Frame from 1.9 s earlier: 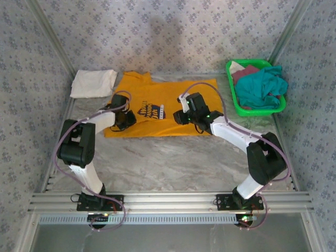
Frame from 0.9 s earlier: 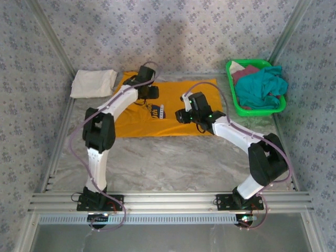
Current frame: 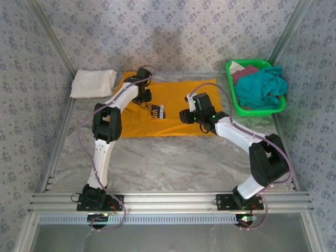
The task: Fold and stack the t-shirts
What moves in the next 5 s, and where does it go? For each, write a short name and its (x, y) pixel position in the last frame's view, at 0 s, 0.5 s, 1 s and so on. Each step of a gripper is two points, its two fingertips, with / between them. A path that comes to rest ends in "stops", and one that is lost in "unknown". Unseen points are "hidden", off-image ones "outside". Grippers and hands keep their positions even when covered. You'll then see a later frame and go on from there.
orange t-shirt: (163, 108) (163, 108) (163, 108) (163, 108) (163, 108) (163, 109) (164, 110) (165, 119) (166, 126) (166, 130) (165, 133)
robot's left gripper: (143, 97)/(148, 96) (144, 100)/(146, 100) (145, 99)/(145, 99) (151, 95)/(151, 95) (141, 98)/(152, 99) (116, 124)/(126, 119) (115, 130)/(124, 125) (114, 147)/(123, 142) (122, 112)/(131, 108) (126, 119)/(135, 115) (123, 132)/(132, 127)
robot's right gripper: (179, 111)/(186, 109) (180, 112)/(187, 110) (182, 112)/(189, 110) (182, 112)/(190, 110) (183, 112)/(191, 110) (207, 114)/(208, 115) (207, 127)/(207, 127) (210, 146)/(210, 146) (203, 109)/(204, 109) (201, 113)/(202, 113) (204, 131)/(204, 131)

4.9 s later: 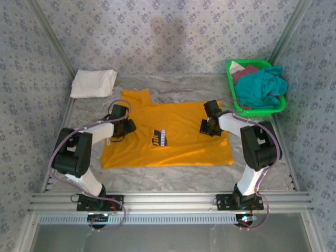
robot's left gripper: (124, 129)/(133, 125) (116, 111)/(125, 106) (115, 96)/(126, 91) (118, 95)/(126, 91) (120, 97)/(125, 95) (121, 92)/(122, 91) (126, 92)/(126, 92) (130, 92)/(130, 92) (127, 107)/(127, 107) (125, 103)/(125, 103) (123, 88)/(123, 88)
robot's right gripper: (204, 129)/(204, 129) (202, 120)/(202, 120) (199, 101)/(201, 102) (203, 104)/(206, 105) (207, 102)/(210, 103) (212, 96)/(216, 98) (217, 95)/(222, 97) (212, 98)/(219, 101) (209, 100)/(216, 102) (211, 102)/(214, 103) (213, 99)/(213, 99)

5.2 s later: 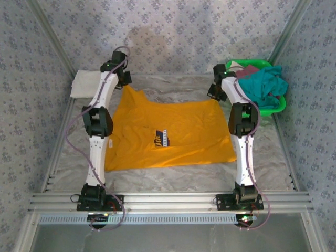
orange t-shirt: (167, 132) (165, 123) (166, 124) (167, 126) (167, 129) (167, 133) stops
robot's left gripper: (124, 79)/(124, 79) (122, 73)/(122, 73) (119, 79)/(119, 79) (114, 94)/(114, 94) (114, 109)/(114, 109) (115, 115)/(115, 115) (113, 136)/(118, 135) (115, 111)/(122, 110) (123, 108)/(132, 108) (131, 114)/(133, 114) (137, 115)/(137, 115)
robot's right gripper: (214, 96)/(214, 96) (214, 90)/(214, 90) (217, 88)/(217, 88) (219, 94)/(219, 94) (221, 99)/(221, 99) (219, 107)/(219, 107) (220, 124)/(223, 125) (215, 108)/(219, 110) (207, 113)/(211, 115) (207, 112)/(211, 114) (208, 110)/(213, 112)

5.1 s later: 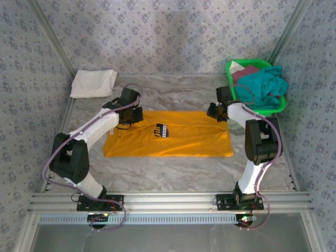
robot's left gripper: (139, 115)/(139, 115) (145, 132)/(145, 132) (121, 122)/(130, 119) (112, 134)/(119, 131) (118, 128)/(121, 126) (120, 129)/(121, 129) (120, 130)/(120, 130) (116, 130)/(119, 128) (119, 135)/(123, 132) (120, 129)/(120, 129) (120, 132)/(124, 130)
robot's right gripper: (208, 110)/(213, 112) (209, 114)/(213, 116) (204, 114)/(209, 116) (143, 125)/(148, 124) (134, 132)/(140, 130) (138, 132)/(141, 131) stops

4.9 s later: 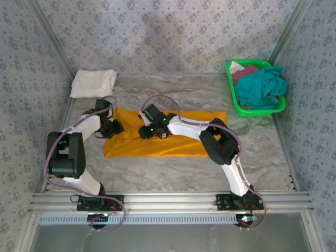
robot's left gripper: (118, 131)/(123, 129) (122, 132)/(122, 132) (118, 125)/(118, 125) (114, 125)/(116, 123) (119, 133)/(124, 130) (122, 132)/(124, 131) (121, 125)/(121, 125) (118, 129)/(118, 129) (116, 137)/(121, 134) (126, 134)/(133, 134) (129, 135)/(129, 135)
robot's right gripper: (138, 132)/(142, 130) (139, 132)/(142, 131) (140, 130)/(140, 130) (140, 124)/(140, 124) (140, 120)/(140, 120) (140, 119)/(140, 119) (142, 119)/(142, 119) (142, 117)/(142, 117) (147, 139)/(150, 136) (150, 121)/(154, 119) (152, 122)/(156, 120)

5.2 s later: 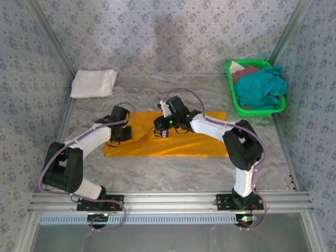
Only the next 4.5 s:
orange t-shirt: (167, 133) (162, 136) (159, 138) (159, 138) (159, 138) (159, 138) (160, 135) (161, 130) stops
robot's left gripper: (126, 133)/(126, 133) (115, 145)/(119, 143) (114, 142)/(114, 142) (105, 142)/(106, 142) (104, 147)/(108, 144) (113, 136)/(116, 134) (115, 136)/(118, 134) (116, 125)/(121, 122) (120, 115)/(126, 112) (123, 127)/(129, 124)
robot's right gripper: (152, 122)/(156, 121) (150, 126)/(154, 124) (151, 127)/(155, 125) (152, 126)/(157, 124) (152, 125)/(156, 124) (121, 133)/(121, 133) (129, 140)/(129, 140) (134, 128)/(136, 128) (156, 108)/(159, 109) (193, 117)/(197, 118)

